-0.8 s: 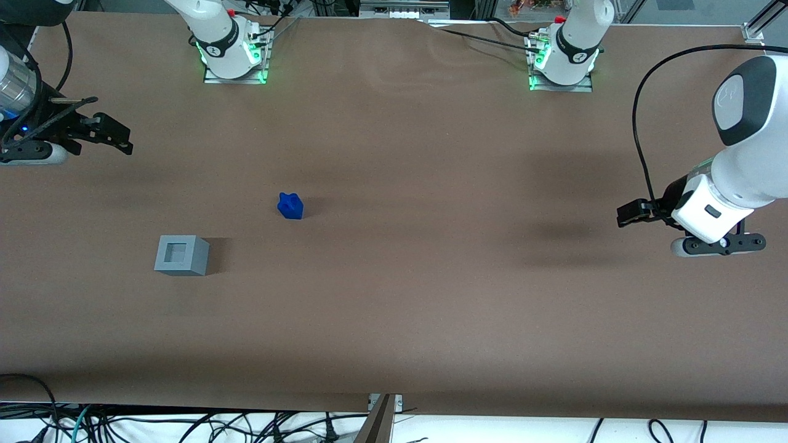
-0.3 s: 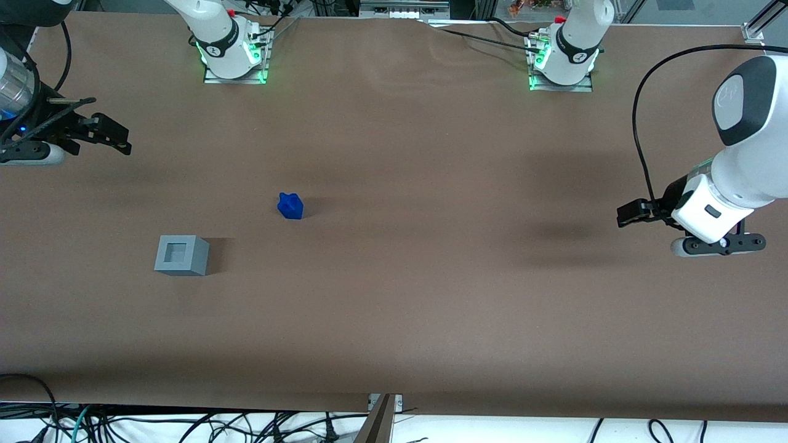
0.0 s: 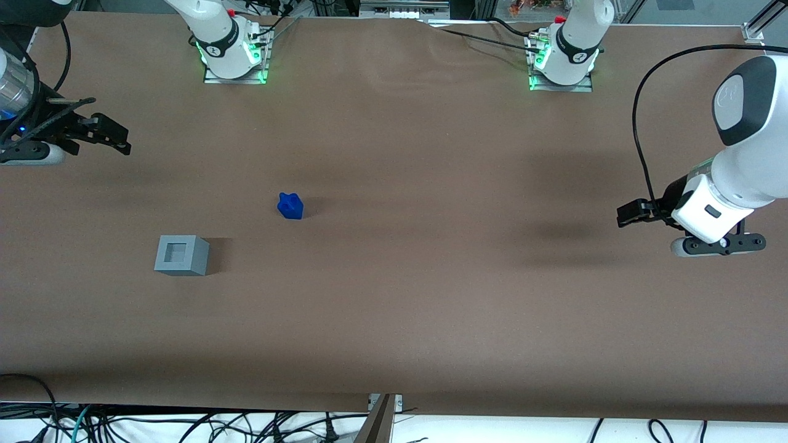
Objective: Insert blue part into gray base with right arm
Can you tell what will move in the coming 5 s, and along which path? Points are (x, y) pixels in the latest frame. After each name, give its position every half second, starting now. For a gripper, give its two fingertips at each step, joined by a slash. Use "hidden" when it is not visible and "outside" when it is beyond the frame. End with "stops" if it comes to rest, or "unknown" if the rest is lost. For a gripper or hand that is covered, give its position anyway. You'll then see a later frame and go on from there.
gripper: (80, 152)/(126, 151) (80, 152)/(126, 151) (80, 152)/(126, 151) (80, 152)/(127, 151) (109, 148)/(156, 144) (187, 162)/(230, 159) (246, 192)/(283, 194) (269, 203)/(302, 206) (273, 204)/(305, 207) (275, 206)/(305, 209) (282, 209)/(299, 210)

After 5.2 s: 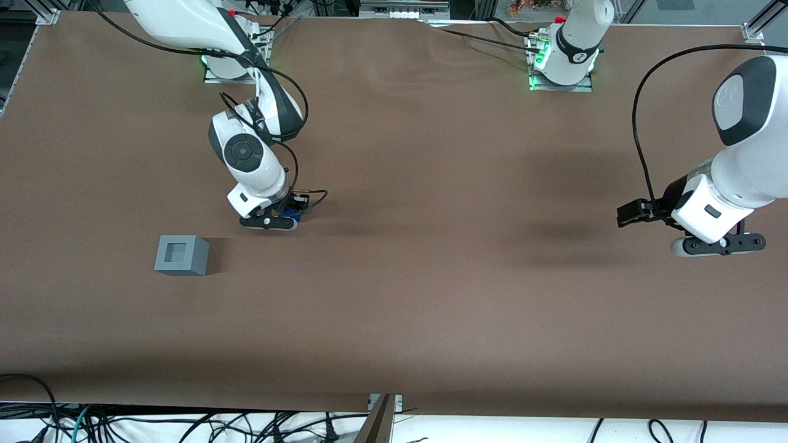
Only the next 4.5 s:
blue part: (289, 208) (234, 221) (167, 243) stops
gripper: (280, 211)/(297, 212) (224, 222)/(244, 223) (153, 244)/(173, 244) (157, 256)/(176, 256) (158, 252)/(178, 252) (161, 250)/(179, 250) (152, 251)/(183, 251) (137, 231)/(175, 230) (86, 179)/(131, 176) (62, 168)/(108, 167)

